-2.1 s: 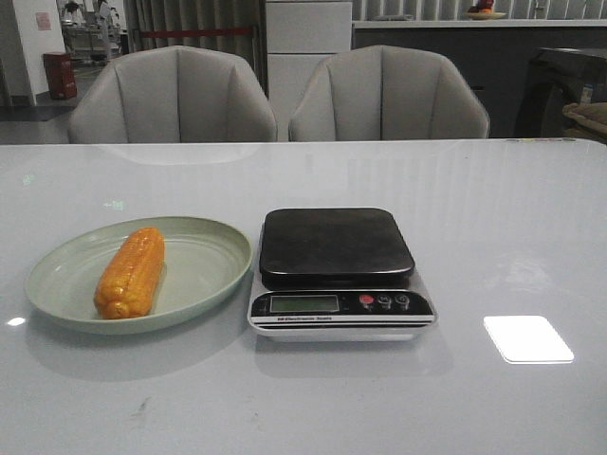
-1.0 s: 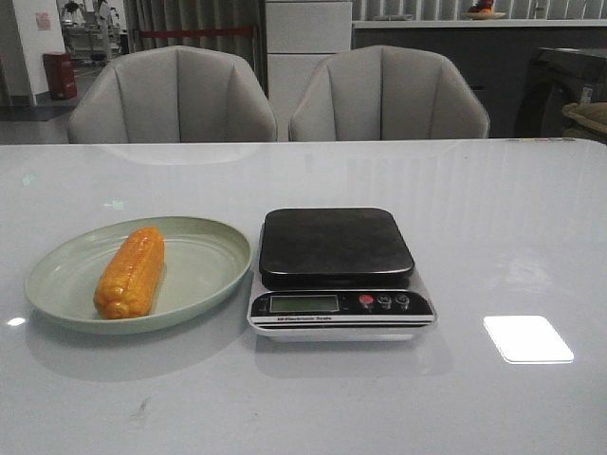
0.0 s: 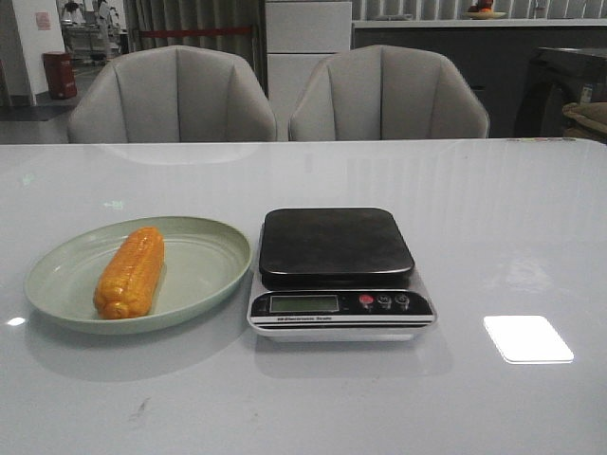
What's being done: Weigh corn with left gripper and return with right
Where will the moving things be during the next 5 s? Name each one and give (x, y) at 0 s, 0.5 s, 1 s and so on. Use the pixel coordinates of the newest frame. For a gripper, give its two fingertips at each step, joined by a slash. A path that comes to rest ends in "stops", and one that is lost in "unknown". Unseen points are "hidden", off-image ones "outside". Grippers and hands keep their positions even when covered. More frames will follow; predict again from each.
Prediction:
orange corn cob: (131, 273) (131, 273) (131, 273) (131, 273) (155, 256) (212, 225) (314, 200) (327, 233) stops
robot's left gripper: outside outside outside (76, 243)/(145, 242) (118, 316)/(177, 316) (219, 244)/(251, 244) (319, 238)/(353, 235) (322, 262)/(379, 253) (296, 183)/(356, 174) (117, 116)/(183, 106) outside

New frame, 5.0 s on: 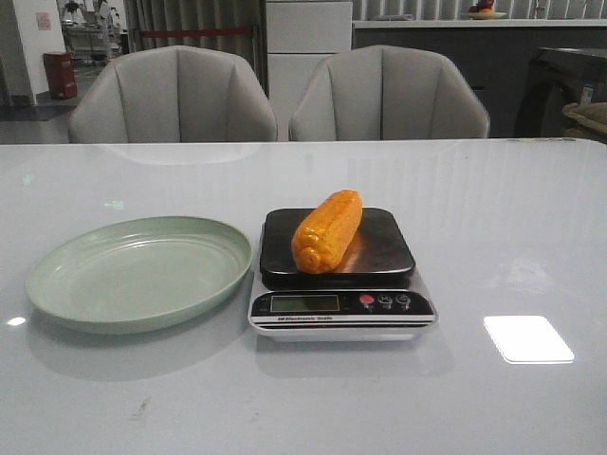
orange corn cob: (327, 232) (327, 232) (327, 232) (327, 232) (327, 232) (327, 232) (327, 232) (327, 232) (328, 233) (278, 244) (189, 263)
robot's right gripper: outside outside outside outside outside outside (387, 115)/(470, 125) (295, 175)/(370, 187) (283, 238)/(352, 255) (274, 224)/(323, 230) (128, 260)/(186, 264)

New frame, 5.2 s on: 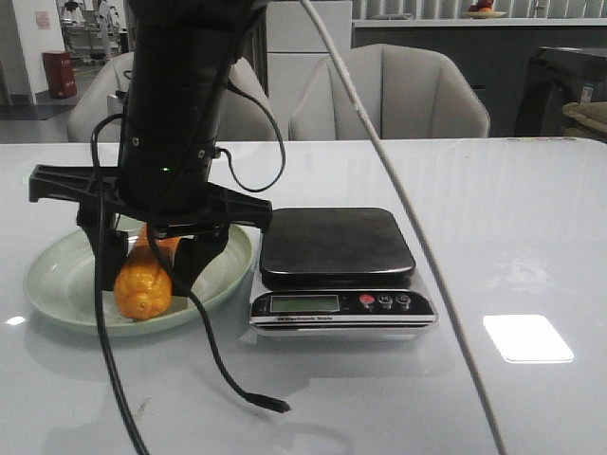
robot's right gripper: (112, 299)/(170, 304) (97, 278)/(165, 288) (129, 135)/(203, 136) (239, 122)/(314, 113) (386, 128)/(465, 119) outside outside outside stops

